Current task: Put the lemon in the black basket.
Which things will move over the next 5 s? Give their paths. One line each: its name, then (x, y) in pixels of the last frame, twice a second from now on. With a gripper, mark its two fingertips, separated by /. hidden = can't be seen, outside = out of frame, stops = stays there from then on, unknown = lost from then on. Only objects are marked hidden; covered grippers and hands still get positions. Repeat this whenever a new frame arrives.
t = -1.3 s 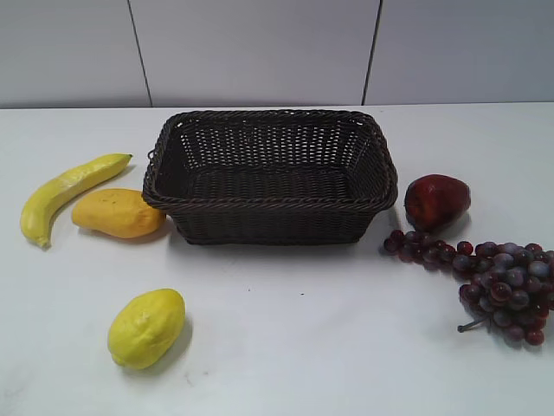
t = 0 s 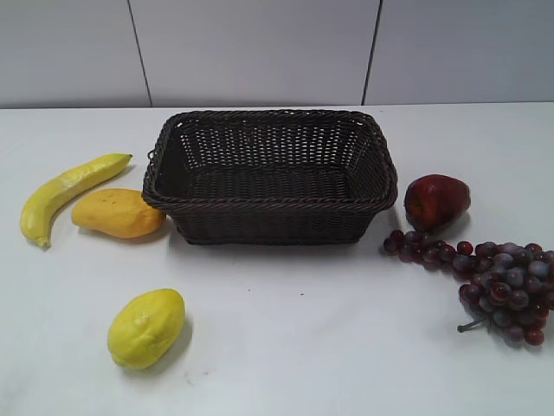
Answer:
yellow lemon: (146, 328) (146, 328) (146, 328) (146, 328) (146, 328) (146, 328) (145, 327) (170, 219) (232, 101) (277, 127) (285, 175)
robot's left gripper: outside outside outside outside (62, 236)/(99, 268) (134, 299)/(164, 335) (145, 313)/(174, 348) (149, 224)/(174, 259) (248, 32)/(282, 61) (268, 162)/(296, 185) (245, 82)/(282, 101)

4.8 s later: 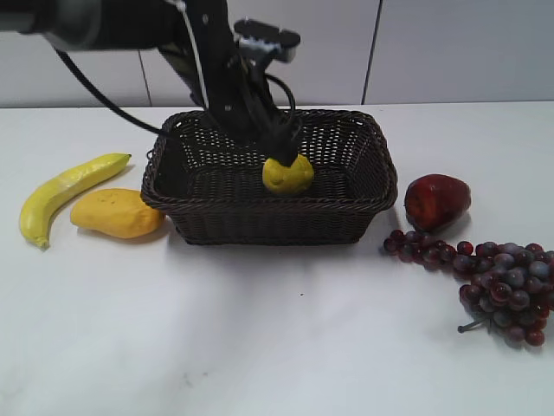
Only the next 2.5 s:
robot's left gripper: (267, 133)/(302, 156) (109, 15)/(154, 27) outside/(7, 82) outside outside outside

